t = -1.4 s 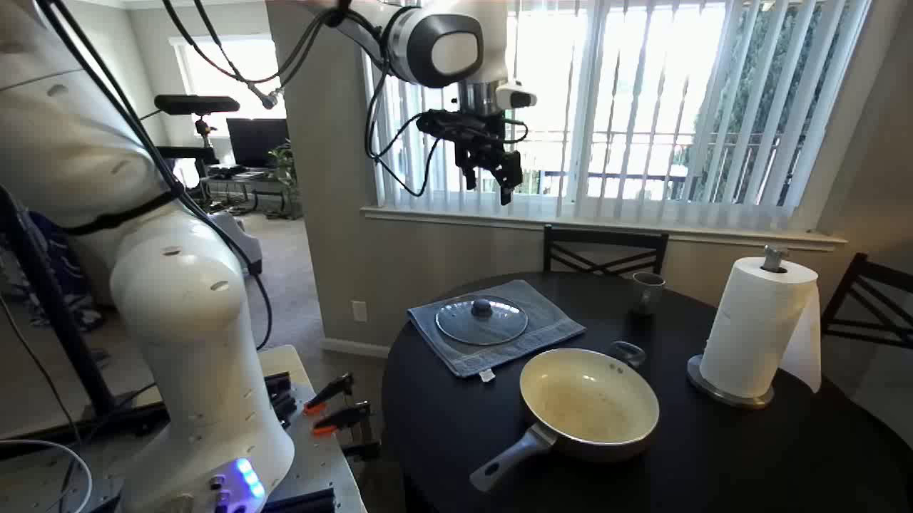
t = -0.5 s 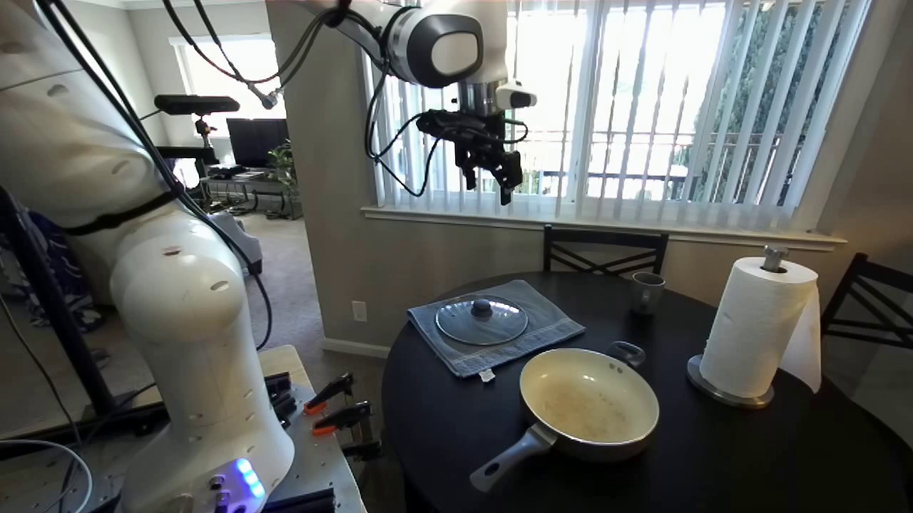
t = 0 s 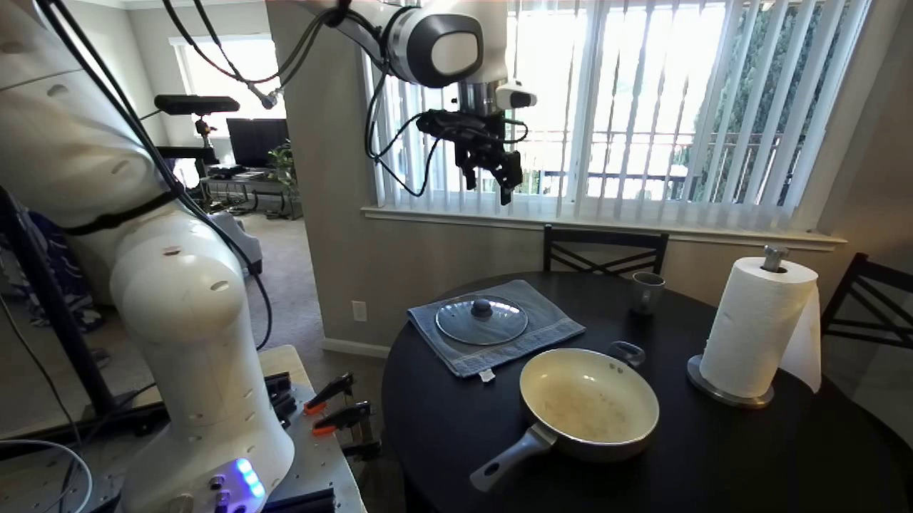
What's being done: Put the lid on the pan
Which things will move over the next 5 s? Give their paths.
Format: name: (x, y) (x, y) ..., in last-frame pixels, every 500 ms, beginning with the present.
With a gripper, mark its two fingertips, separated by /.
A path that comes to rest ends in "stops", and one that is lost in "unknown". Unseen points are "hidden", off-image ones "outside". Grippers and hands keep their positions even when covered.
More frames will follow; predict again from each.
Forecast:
gripper: (504, 203)/(473, 190) (504, 201)/(472, 190) (488, 199)/(455, 201) (505, 241)/(474, 241) (514, 269)/(484, 267) (512, 280)/(482, 277) (512, 280)/(483, 277) (510, 284)/(480, 281) (491, 295)/(462, 292) (491, 306)/(463, 302) (496, 307)/(468, 303)

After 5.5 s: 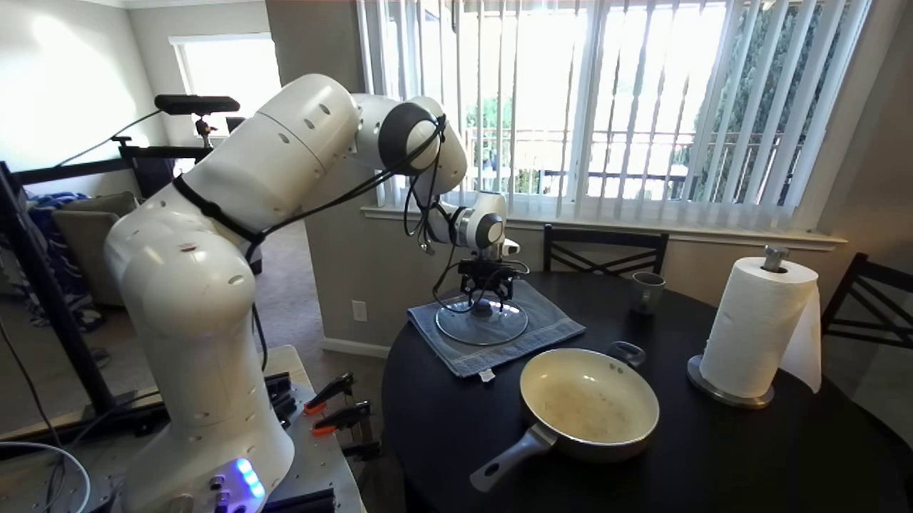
glass lid with gray knob: (481, 319) (481, 319) (481, 319) (481, 319) (474, 313) (488, 322) (509, 337) (532, 344) (555, 339) (563, 371) (572, 383)
gripper: (501, 311)/(472, 307) (500, 313)/(472, 309) (495, 310)/(473, 308) (492, 310)/(474, 308) (485, 306)/(467, 304) (485, 297)/(466, 295) (515, 323)/(496, 317) (545, 334)/(524, 325) (569, 325)/(547, 315) (578, 360)/(558, 347) (585, 375)/(568, 359)

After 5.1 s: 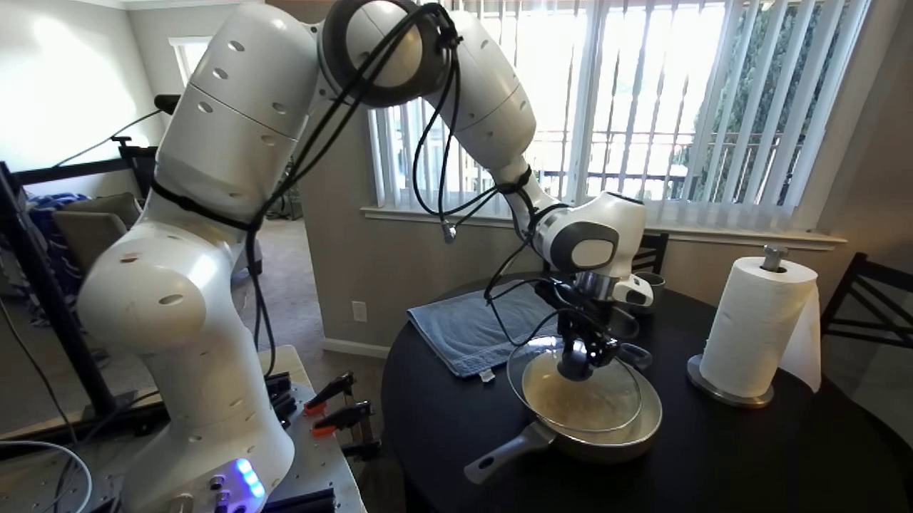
glass lid with gray knob: (573, 383) (564, 382) (564, 373) (572, 372) (582, 377) (589, 384) (593, 389) (593, 392) stops
gripper: (586, 375)/(568, 359) (575, 375)/(558, 359) (570, 360)/(553, 347) (583, 366)/(566, 351) (592, 365)/(577, 350) (599, 377)/(585, 363) (600, 380)/(587, 365) (601, 385)/(587, 367) (601, 388)/(588, 370) (602, 390)/(590, 372) (606, 385)/(588, 361)

